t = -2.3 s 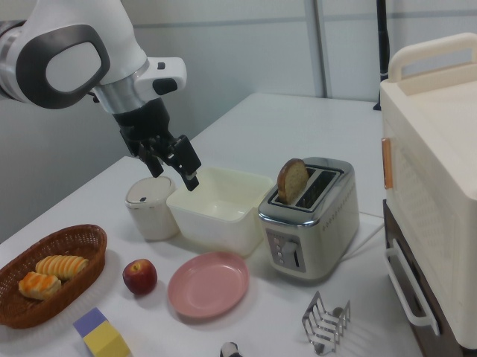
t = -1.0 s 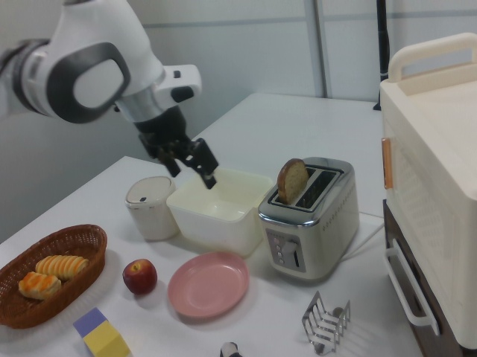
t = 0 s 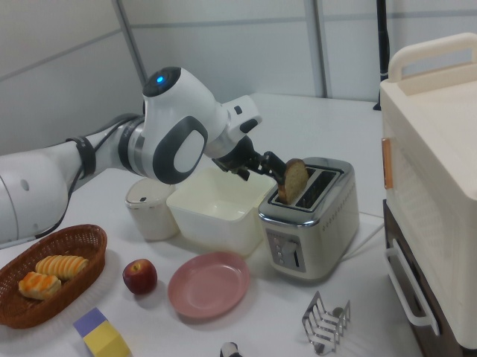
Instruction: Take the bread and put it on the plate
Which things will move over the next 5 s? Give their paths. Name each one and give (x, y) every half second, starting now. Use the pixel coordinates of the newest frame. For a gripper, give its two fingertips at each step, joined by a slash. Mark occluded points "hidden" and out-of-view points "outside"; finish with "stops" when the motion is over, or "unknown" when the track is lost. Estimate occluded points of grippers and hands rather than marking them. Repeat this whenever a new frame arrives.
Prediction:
slice of bread: (295, 193) (295, 193) (296, 193) (298, 193) (299, 192) (286, 169) (274, 146) (238, 161) (210, 187) (215, 228) (218, 250)
gripper: (283, 181)/(250, 178) (294, 179)/(262, 176) (302, 183)/(272, 181) (292, 184)/(287, 184) (292, 184)/(289, 184) (293, 170)/(290, 170) (269, 133)/(266, 133) (219, 135)/(216, 134) (201, 170)/(198, 169) (212, 212)/(209, 212) (209, 233)/(206, 233)

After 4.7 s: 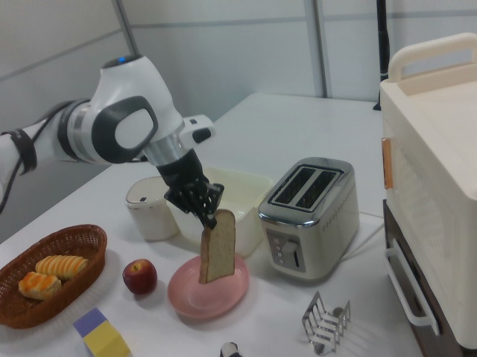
slice of bread: (218, 246) (219, 254) (220, 261) (220, 265) (219, 265) (217, 265) (218, 266) (219, 267) (211, 278) (205, 284) (205, 284)
gripper: (214, 227)/(210, 227) (207, 239)/(204, 239) (215, 243)/(212, 243) (218, 245)/(215, 245) (220, 245)/(217, 245) (211, 243)/(208, 243) (215, 244)/(212, 244) (223, 242)/(208, 244) (229, 237)/(198, 242) (218, 215)/(189, 212) (217, 197)/(188, 182)

